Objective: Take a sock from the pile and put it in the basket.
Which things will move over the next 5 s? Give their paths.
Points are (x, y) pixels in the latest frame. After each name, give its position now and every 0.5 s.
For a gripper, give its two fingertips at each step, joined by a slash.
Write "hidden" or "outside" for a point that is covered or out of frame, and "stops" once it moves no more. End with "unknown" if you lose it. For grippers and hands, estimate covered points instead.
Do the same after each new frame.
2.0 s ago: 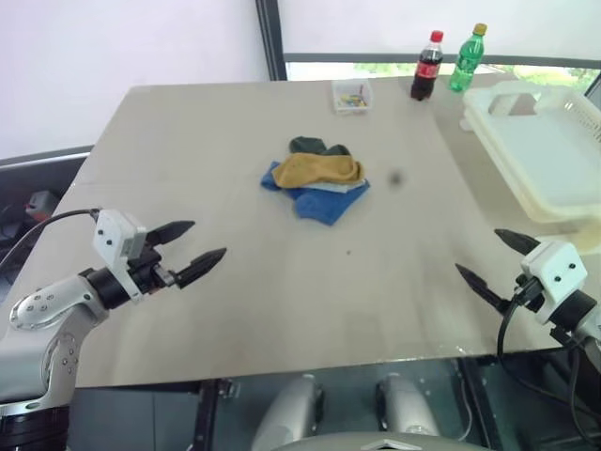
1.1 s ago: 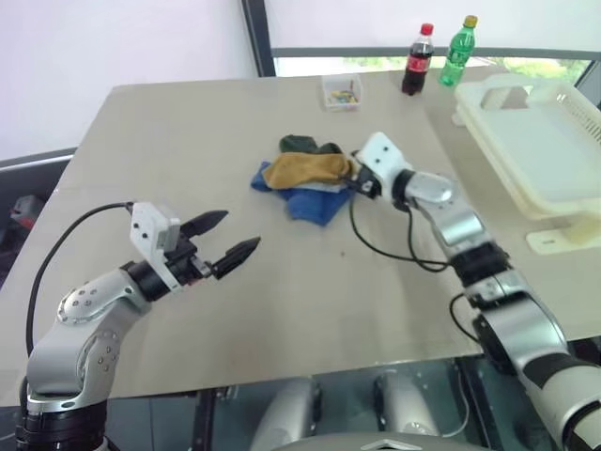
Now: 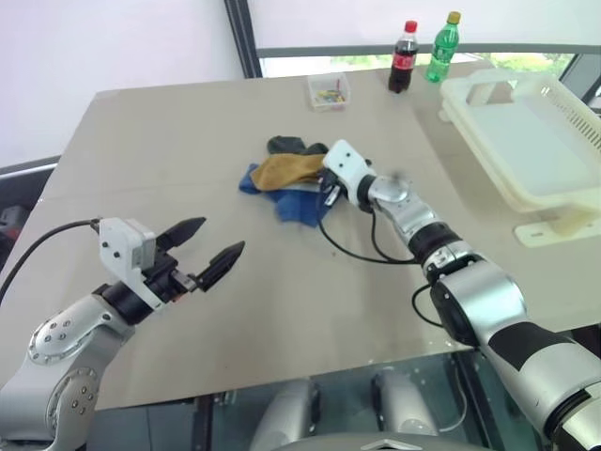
mustard yellow sock: (294, 170) (291, 171) (302, 176) (300, 175) (300, 182) (321, 220) (342, 257) (339, 264) (324, 263) (309, 261) (195, 227)
mustard yellow sock: hidden hidden (306, 168) (305, 168) (302, 167) (311, 168) (320, 169) stops
left gripper: (207, 218)/(245, 241) (207, 216)/(245, 240) (214, 218)/(250, 240) (223, 214)/(257, 237) (220, 224)/(255, 247) (246, 239)/(275, 263) (272, 254)/(295, 280) (281, 258)/(298, 279) (278, 264)/(288, 277) (275, 269)/(278, 275) (185, 197)/(190, 209)
right gripper: (318, 172)/(313, 177) (310, 172)/(306, 176) (316, 216)/(311, 224) (319, 178)/(311, 193) (326, 193)/(322, 199) (353, 226)/(351, 242) (380, 259)/(379, 285) (400, 261)/(397, 288) (405, 259)/(401, 285) (411, 256)/(404, 282) (407, 249)/(398, 273)

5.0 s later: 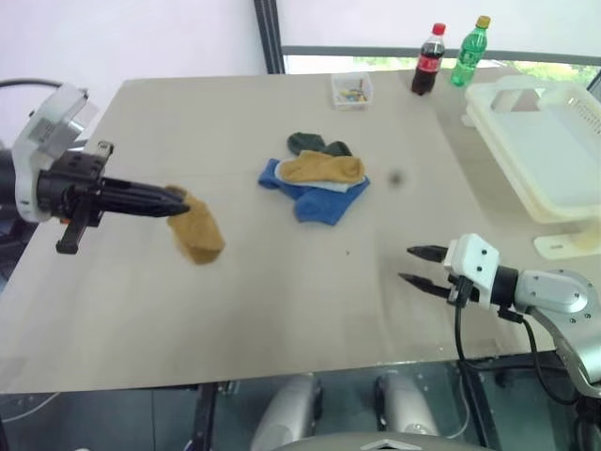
mustard yellow sock: (195, 227) (349, 278) (367, 280) (375, 283) (383, 272) (401, 257) (403, 257) (393, 271) (394, 275) (394, 274) (387, 274)
left gripper: (185, 197)/(190, 209) (371, 273)/(373, 279) (362, 241)/(364, 253) (373, 252)/(378, 265) (352, 254)/(358, 266) (362, 252)/(370, 262) (365, 246)/(372, 256) (353, 264)/(355, 269) (342, 255)/(350, 266) (315, 203)/(327, 216) (286, 198)/(302, 207)
right gripper: (407, 249)/(398, 273) (424, 253)/(411, 274) (415, 251)/(399, 272) (401, 268)/(390, 288) (416, 277)/(412, 286) (437, 251)/(434, 263) (437, 249)/(427, 264) (428, 266)/(424, 275) (433, 259)/(427, 276) (410, 179)/(398, 197) (361, 171)/(350, 182)

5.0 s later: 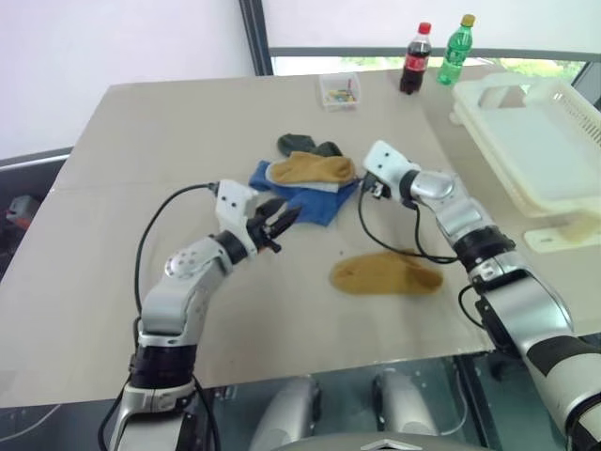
mustard yellow sock: (313, 168) (303, 169) (303, 169) (301, 169) (314, 179) (380, 225) (394, 225) (392, 218) (377, 200) (392, 216) (407, 232)
left gripper: (286, 198)/(302, 207) (272, 206)/(286, 218) (265, 207)/(279, 218) (233, 223)/(247, 235) (216, 232)/(231, 245) (247, 235)/(259, 248) (316, 234)/(327, 243) (349, 220)/(357, 225) (346, 197)/(348, 201) (387, 215)/(391, 222) (429, 233)/(434, 243)
right gripper: (361, 171)/(350, 182) (333, 173)/(332, 187) (333, 176)/(332, 184) (334, 179)/(333, 182) (348, 194)/(347, 197) (424, 232)/(423, 236) (442, 222)/(437, 243) (452, 225)/(443, 244) (454, 225)/(443, 244) (460, 227)/(445, 248) (466, 229)/(447, 252)

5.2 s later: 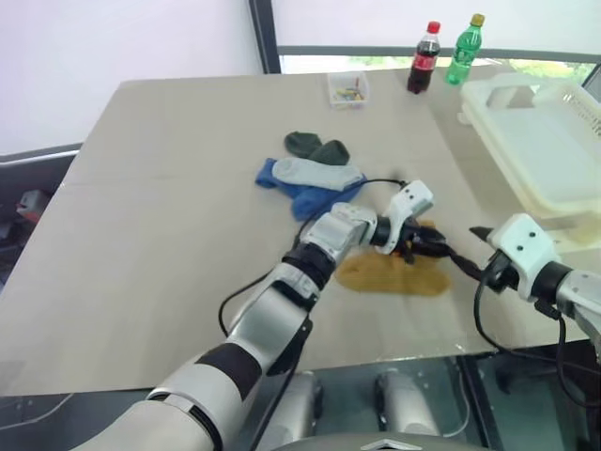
mustard yellow sock: (393, 274) (396, 275) (398, 276) (396, 276) (398, 276) (400, 277) stops
mustard yellow sock: (413, 239) (408, 236) (406, 230) (402, 228) (395, 243) (397, 257) (400, 270) (403, 275) stops
left gripper: (446, 240)/(451, 251) (388, 215)/(403, 231) (369, 220)/(376, 228) (361, 225)/(363, 228) (349, 235)/(352, 239) (350, 246)/(358, 255) (351, 257)/(365, 272) (350, 243)/(362, 260) (390, 260)/(397, 272) (353, 238)/(364, 250) (371, 250)/(375, 258)
right gripper: (469, 229)/(448, 254) (460, 224)/(433, 241) (444, 223)/(433, 230) (437, 219)/(433, 223) (432, 235)/(426, 240) (438, 244)/(428, 253) (445, 253)/(429, 267) (456, 253)/(440, 272) (424, 269)/(418, 276) (419, 273)/(415, 276) (419, 272)/(416, 275)

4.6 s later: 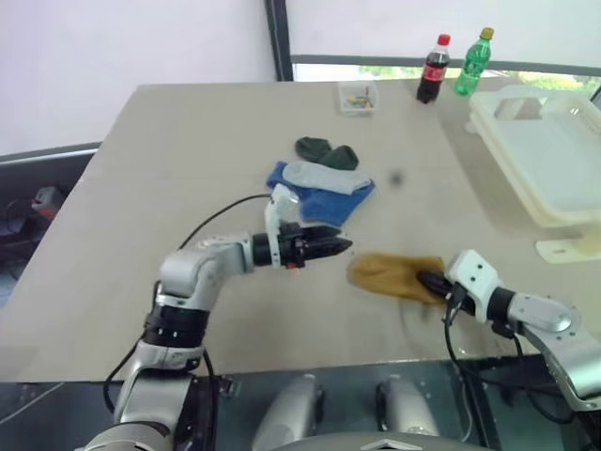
mustard yellow sock: (403, 279) (403, 279) (407, 278) (415, 276) (414, 275) (415, 273) (419, 272) (427, 277) (436, 280) (437, 290) (439, 300)
mustard yellow sock: (401, 277) (401, 277) (406, 275) (414, 272) (413, 270) (414, 268) (418, 267) (428, 274) (436, 278) (437, 289) (439, 299)
left gripper: (342, 231)/(353, 243) (378, 255)/(380, 261) (412, 272)/(408, 274) (410, 266)/(406, 267) (398, 255)/(395, 257) (400, 241)/(394, 252) (417, 227)/(405, 248) (457, 249)/(449, 256) (465, 262)/(454, 268) (427, 254)/(425, 272) (390, 246)/(396, 276)
right gripper: (420, 272)/(416, 276) (419, 271)/(415, 275) (419, 271)/(416, 275) (421, 274)/(417, 278) (421, 275)/(417, 279) (421, 274)/(418, 278) (424, 275)/(421, 279) (427, 280)/(424, 285) (447, 272)/(430, 303) (442, 281)/(427, 302) (437, 290)/(424, 302)

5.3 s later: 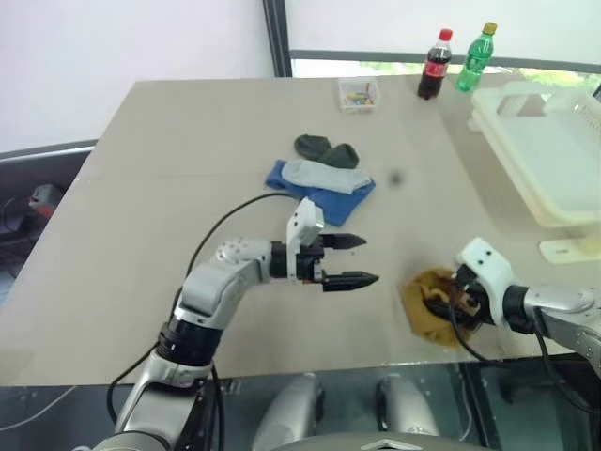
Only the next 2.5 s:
mustard yellow sock: (439, 306) (422, 302) (489, 148) (556, 164) stops
mustard yellow sock: (439, 305) (422, 301) (490, 148) (556, 163) stops
left gripper: (367, 241)/(379, 278) (360, 239)/(372, 277) (371, 213)/(386, 255) (386, 188)/(410, 228) (378, 187)/(402, 225) (311, 203)/(337, 236)
right gripper: (434, 296)/(423, 302) (419, 292)/(412, 297) (494, 138)/(488, 143) (554, 156)/(548, 162) (582, 151)/(569, 164) (532, 207)/(505, 228)

